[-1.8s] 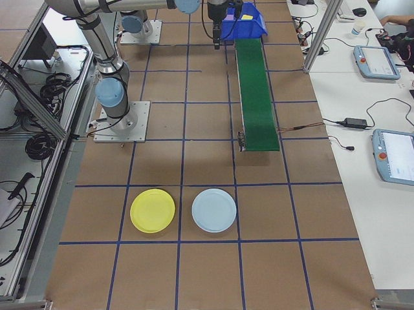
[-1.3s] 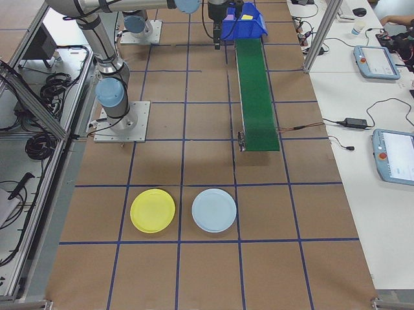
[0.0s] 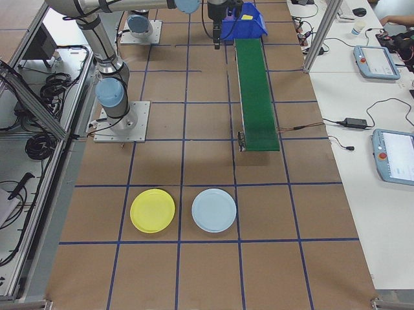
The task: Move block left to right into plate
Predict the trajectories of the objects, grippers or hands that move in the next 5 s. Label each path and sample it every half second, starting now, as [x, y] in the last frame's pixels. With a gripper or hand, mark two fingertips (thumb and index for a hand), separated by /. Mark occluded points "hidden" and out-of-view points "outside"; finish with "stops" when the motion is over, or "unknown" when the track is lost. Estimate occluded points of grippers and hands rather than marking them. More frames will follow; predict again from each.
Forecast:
purple block: [230, 18] hidden hidden hidden hidden hidden [247, 39] [247, 43] [248, 47] [248, 51] [248, 55]
right gripper: [230, 16]/[230, 12] [231, 15]/[231, 11] [231, 14]/[232, 10] [233, 15]/[234, 11] [237, 23]/[238, 18] [241, 32]/[243, 26] [244, 38]/[246, 31] [245, 27]/[247, 21] [246, 16]/[247, 11] [246, 14]/[247, 10] [244, 18]/[247, 13]

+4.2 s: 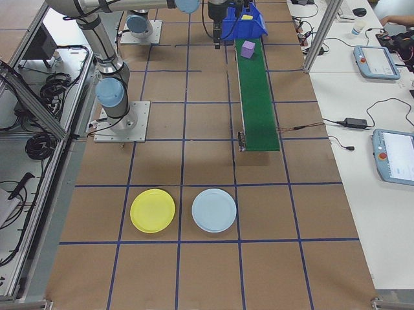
purple block: [248, 49] [248, 53] [248, 56] [249, 60] [250, 64] [250, 68] [251, 72] [251, 76] [252, 80] [253, 84] [253, 88]
yellow block: [247, 18] [247, 18] [247, 18] [251, 12] [254, 6] [255, 4] [252, 16] [249, 29] [247, 39] [247, 43] [248, 46]
right gripper: [246, 12]/[247, 7] [245, 16]/[247, 11] [244, 19]/[246, 15] outside outside outside outside outside [243, 31]/[250, 24] outside outside
human hand: [384, 24]/[380, 23] outside outside outside outside outside outside outside outside outside [375, 16]/[370, 12]

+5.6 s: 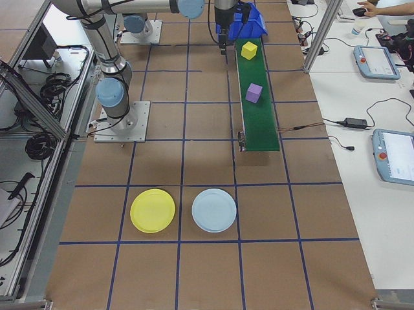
purple block: [254, 93] [254, 98] [254, 103] [255, 108] [257, 113] [261, 122] [248, 164] [237, 181] [226, 193] [215, 205] [212, 207]
yellow block: [249, 50] hidden hidden hidden hidden hidden [252, 74] [253, 77] [253, 82] [254, 86] hidden
left gripper: [223, 54]/[223, 50] [235, 75]/[237, 69] [248, 96]/[250, 87] [257, 114]/[260, 103] [255, 120]/[259, 108] [261, 130]/[264, 118] [251, 174]/[252, 161] [240, 190]/[240, 177] [229, 201]/[229, 189] [218, 212]/[219, 200] [233, 187]/[233, 175]
human hand: [365, 14]/[358, 8] [363, 14]/[357, 10] [362, 15]/[355, 11] [361, 15]/[354, 12] [361, 15]/[354, 12] [361, 15]/[354, 12] [362, 6]/[353, 4] [359, 5]/[350, 2] [356, 5]/[347, 2] [352, 5]/[344, 2] [356, 10]/[349, 6]

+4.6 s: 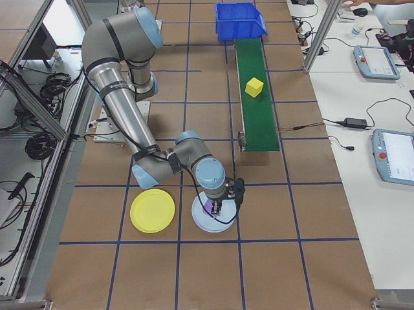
yellow block: [254, 87] hidden hidden hidden [257, 108] [259, 111] [261, 114] [263, 116] [250, 131] [238, 145] [205, 172]
left gripper: [215, 214]/[216, 202] [238, 179]/[238, 167] [253, 151]/[254, 138] [252, 135]/[258, 123] [251, 119]/[262, 107] [253, 118]/[264, 106] [256, 120]/[266, 109] [259, 123]/[267, 113] [248, 139]/[255, 127] [238, 154]/[243, 142] [204, 182]/[210, 170]
human hand: [351, 5]/[343, 2] [358, 11]/[350, 7] [362, 15]/[355, 11] [362, 15]/[354, 11] [361, 14]/[354, 11] [367, 17]/[361, 14] [376, 20]/[371, 18] [384, 23]/[380, 22] stops

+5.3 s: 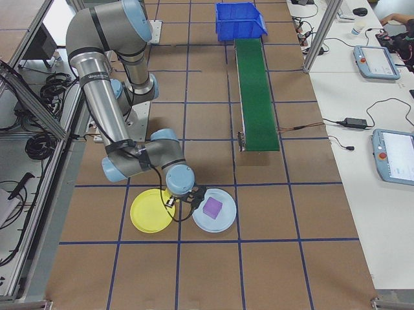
yellow block: [170, 197] [164, 200] [159, 203] [154, 205] stops
left gripper: [168, 206]/[177, 194] [159, 210]/[170, 197] [150, 213]/[163, 200] [148, 210]/[162, 197] [172, 177]/[181, 166] [197, 144]/[201, 136] [215, 118]/[215, 112] [220, 100]/[220, 95] [220, 77]/[220, 73] [221, 54]/[221, 50] [219, 50]/[219, 46]

